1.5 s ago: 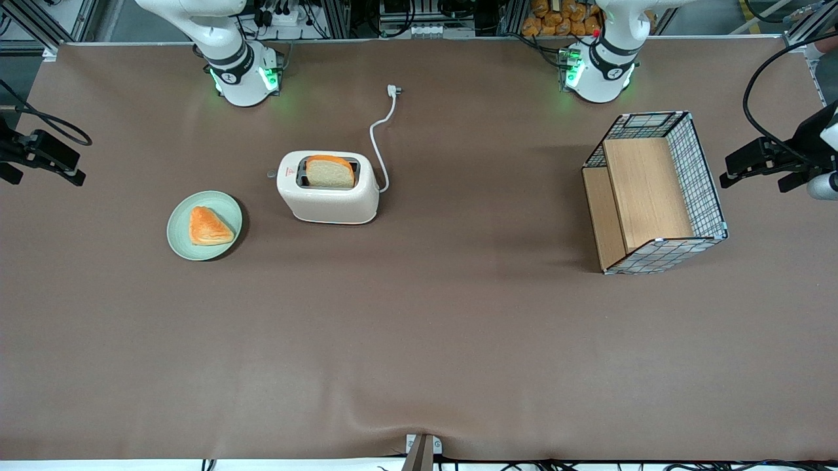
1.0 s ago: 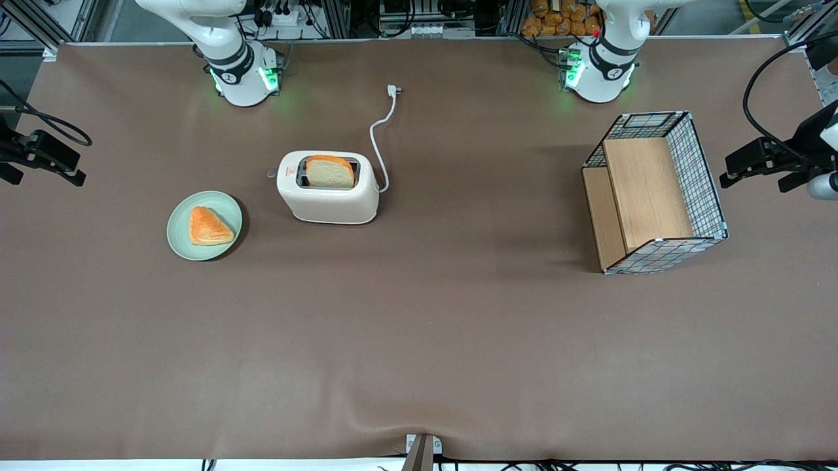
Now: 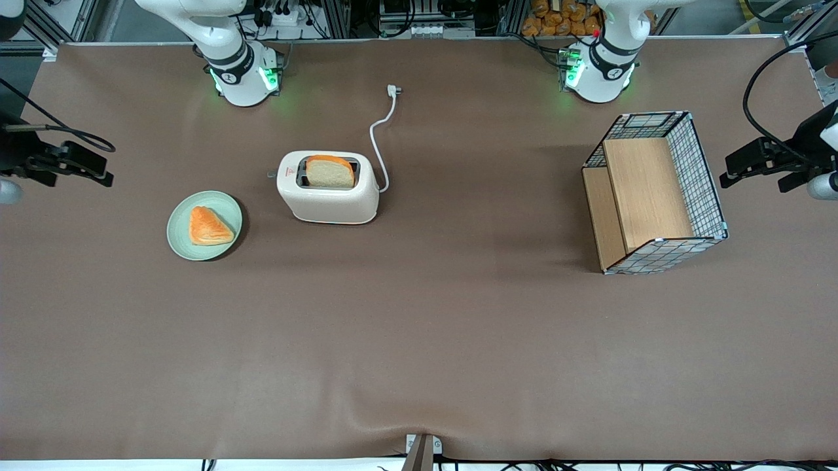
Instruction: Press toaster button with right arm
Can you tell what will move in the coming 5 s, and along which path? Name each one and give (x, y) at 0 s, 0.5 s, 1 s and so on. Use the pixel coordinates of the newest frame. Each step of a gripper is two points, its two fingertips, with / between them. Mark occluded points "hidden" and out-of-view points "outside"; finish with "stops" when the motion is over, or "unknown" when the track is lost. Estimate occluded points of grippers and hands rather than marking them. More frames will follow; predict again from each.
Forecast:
gripper: (58, 182)/(109, 182) (117, 180)/(139, 179) (156, 165)/(156, 165) (196, 157)/(196, 157) (229, 159)/(229, 159) (253, 162)/(254, 162) (265, 171)/(266, 171) (268, 171)/(269, 171) (271, 174)/(271, 174) stops

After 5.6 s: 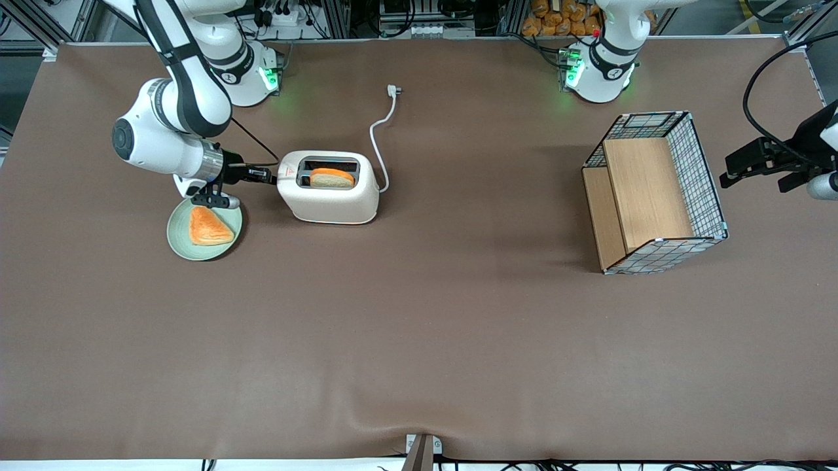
gripper: (275, 180)/(275, 180) (277, 183)/(277, 183) (280, 184)/(281, 184) (280, 184)/(281, 184) (280, 184)/(281, 184) (279, 183)/(280, 183) (257, 191)/(259, 191) (187, 200)/(213, 195) (98, 201)/(140, 190) (49, 190)/(101, 181) (23, 161)/(78, 155)

